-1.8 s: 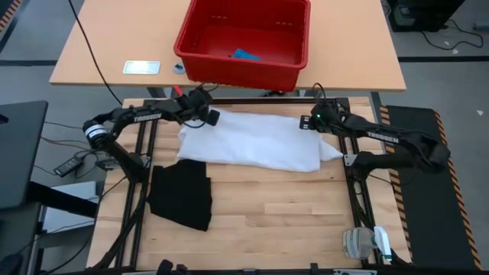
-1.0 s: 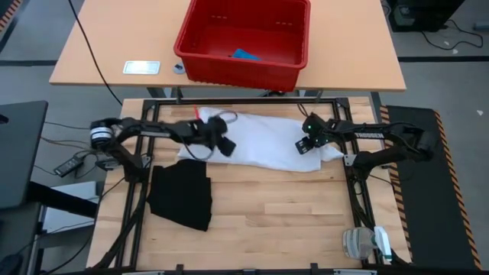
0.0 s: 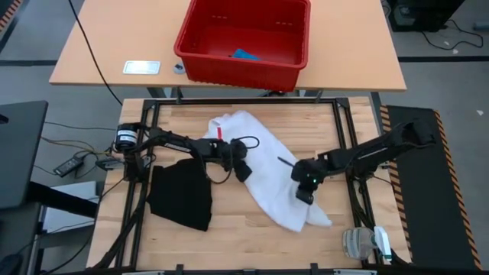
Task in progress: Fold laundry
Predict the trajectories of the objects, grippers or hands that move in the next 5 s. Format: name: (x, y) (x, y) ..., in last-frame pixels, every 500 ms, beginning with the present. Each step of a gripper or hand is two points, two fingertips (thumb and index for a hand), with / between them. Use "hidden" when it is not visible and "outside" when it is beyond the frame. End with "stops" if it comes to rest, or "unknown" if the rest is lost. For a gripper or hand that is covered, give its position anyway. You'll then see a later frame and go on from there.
white shirt: (267, 170) (271, 175) (273, 183) (272, 189) (271, 189) (271, 189) (271, 189) (272, 189) (273, 188) (271, 183) (270, 183)
robot's left gripper: (243, 162)/(246, 167) (228, 172)/(233, 176) (233, 172)/(238, 176) (227, 165)/(232, 170) (222, 180)/(228, 184) (232, 187)/(243, 184) (241, 187)/(251, 183) (235, 182)/(243, 181) (240, 173)/(247, 172) (242, 164)/(246, 164) (238, 165)/(244, 165)
robot's right gripper: (297, 198)/(297, 197) (299, 182)/(299, 180) (306, 186)/(308, 185) (292, 199)/(293, 198) (287, 187)/(289, 184) (278, 156)/(283, 151) (281, 149)/(287, 143) (280, 154)/(286, 150) (283, 153)/(289, 148) (277, 158)/(282, 154) (276, 151)/(283, 149)

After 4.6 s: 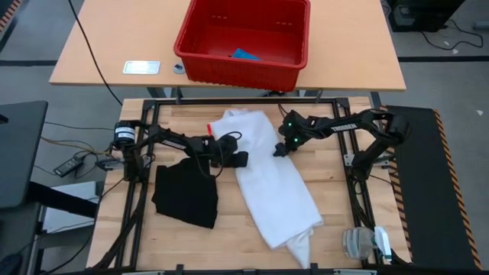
white shirt: (270, 183) (270, 183) (270, 183) (268, 180) (263, 150) (258, 94) (263, 128) (267, 154) (268, 144) stops
robot's left gripper: (240, 165)/(244, 165) (238, 165)/(243, 165) (237, 162)/(242, 164) (238, 165)/(239, 165) (238, 133)/(238, 133) (243, 97)/(243, 97) (246, 174)/(246, 174) (248, 133)/(248, 133) (250, 121)/(253, 122) (252, 107)/(255, 109) (257, 147)/(258, 152)
robot's right gripper: (275, 156)/(281, 153) (279, 145)/(287, 143) (273, 151)/(279, 147) (272, 156)/(272, 155) (273, 121)/(273, 121) (287, 86)/(287, 85) (285, 172)/(285, 172) (288, 138)/(288, 138) (293, 127)/(299, 127) (287, 126)/(293, 125) (276, 144)/(280, 142)

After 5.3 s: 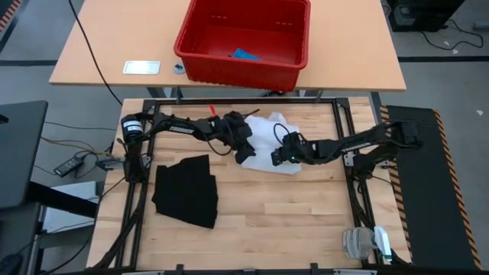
white shirt: (268, 145) (269, 139) (270, 139) (261, 146) (252, 153) (237, 162) (213, 174) (189, 186) (183, 187) stops
robot's left gripper: (254, 150)/(256, 154) (251, 136)/(254, 138) (244, 132)/(253, 136) (247, 137)/(256, 140) (256, 150)/(256, 150) (214, 159)/(215, 159) (174, 177)/(175, 178) (163, 186)/(168, 190) (157, 176)/(167, 183) (159, 174)/(168, 181) (154, 158)/(164, 165)
robot's right gripper: (276, 149)/(280, 148) (274, 145)/(279, 144) (290, 132)/(301, 130) (279, 141)/(291, 138) (275, 152)/(276, 151) (243, 155)/(244, 155) (203, 178)/(205, 177) (205, 187)/(210, 183) (207, 163)/(213, 156) (215, 157)/(221, 151) (214, 156)/(221, 151)

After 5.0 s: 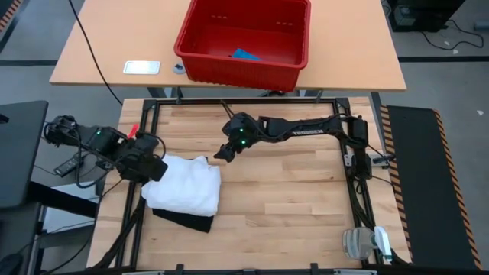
red plastic bin: (244, 41) (244, 41) (244, 41) (244, 41) (244, 41) (244, 41) (244, 42) (246, 47) (241, 56) (243, 58) (245, 60)
bright blue garment: (245, 59) (245, 59) (245, 59) (245, 59) (245, 59) (245, 59) (246, 61) (250, 68) (248, 84) stops
hand on the left: outside outside outside outside outside (198, 238)/(186, 222) (210, 252)/(197, 235) outside outside outside outside
hand on the right: outside outside outside outside outside (312, 256)/(327, 241) (311, 256)/(326, 240) (304, 251)/(320, 234) (297, 245)/(310, 228) (289, 242)/(301, 227) (281, 239)/(292, 225)
robot's left gripper: (154, 158)/(164, 165) (173, 153)/(179, 157) (190, 134)/(196, 136) (223, 123)/(230, 124) (214, 75)/(219, 76) (214, 32)/(219, 35) (224, 53)/(229, 55) (236, 83)/(240, 87) (235, 102)/(238, 105) (233, 103)/(234, 108) (215, 78)/(218, 83)
robot's right gripper: (214, 156)/(221, 151) (217, 139)/(221, 131) (229, 132)/(232, 126) (246, 110)/(249, 106) (264, 84)/(270, 81) (280, 57)/(286, 57) (284, 67)/(289, 67) (277, 60)/(284, 58) (269, 68)/(275, 63) (251, 86)/(258, 77) (253, 93)/(258, 88)

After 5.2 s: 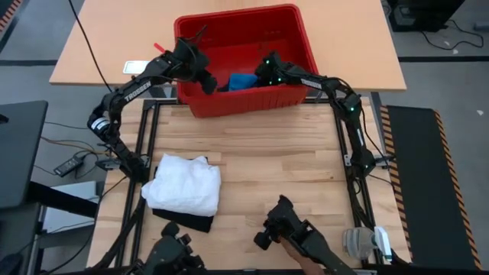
bright blue garment: (244, 85) (252, 45) (271, 81) (283, 114) (285, 117) (279, 92) (282, 56) (284, 35) (279, 67) (273, 115) (276, 135)
dark navy garment: (234, 89) hidden hidden hidden (281, 131) (278, 114) (259, 86) (227, 64) (207, 63) (215, 70) (215, 68)
hand on the left: outside outside outside outside outside outside outside (194, 250)/(182, 234) (180, 237)/(166, 219) outside outside
hand on the right: (278, 238)/(288, 225) (292, 248)/(305, 231) outside outside outside outside outside outside outside outside outside
robot's left gripper: (211, 75)/(215, 80) (209, 68)/(213, 73) (218, 76)/(221, 80) (239, 92)/(243, 98) (251, 114)/(255, 119) (264, 105)/(269, 118) (257, 78)/(258, 78) (206, 36)/(206, 36) (205, 42)/(213, 46) (225, 71)/(229, 80) (229, 93)/(230, 101)
robot's right gripper: (254, 86)/(256, 85) (259, 41)/(261, 40) (277, 68)/(277, 67) (296, 126)/(297, 125) (295, 114)/(296, 113) (291, 93)/(291, 92) (279, 71)/(280, 69) (301, 33)/(303, 32) (279, 66)/(280, 66) (278, 118)/(279, 117) (278, 133)/(280, 132)

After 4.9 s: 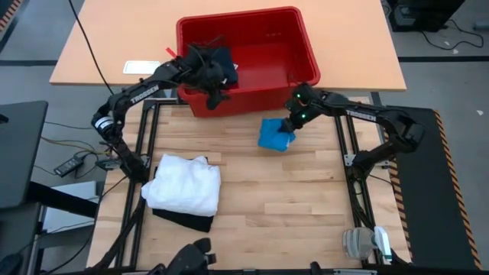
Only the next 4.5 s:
red plastic bin: (247, 61) (243, 55) (241, 48) stops
bright blue garment: (276, 134) (277, 136) (278, 145) (279, 154) (280, 157) (281, 161) (282, 162) (284, 162) (281, 164) (270, 198)
dark navy garment: (215, 69) (213, 63) (211, 56) stops
robot's left gripper: (229, 91)/(230, 99) (229, 93)/(231, 99) (222, 62)/(227, 69) (226, 94)/(232, 100) (257, 140)/(260, 148) (266, 163)/(265, 172) (273, 168)/(269, 177) (255, 163)/(254, 170) (251, 160)/(251, 168) (246, 143)/(245, 152)
robot's right gripper: (279, 132)/(280, 131) (278, 133)/(280, 133) (280, 141)/(283, 139) (281, 144)/(284, 141) (287, 162)/(290, 157) (291, 160)/(295, 154) (286, 177)/(287, 169) (284, 190)/(283, 182) (280, 186)/(281, 184) (275, 186)/(275, 186)

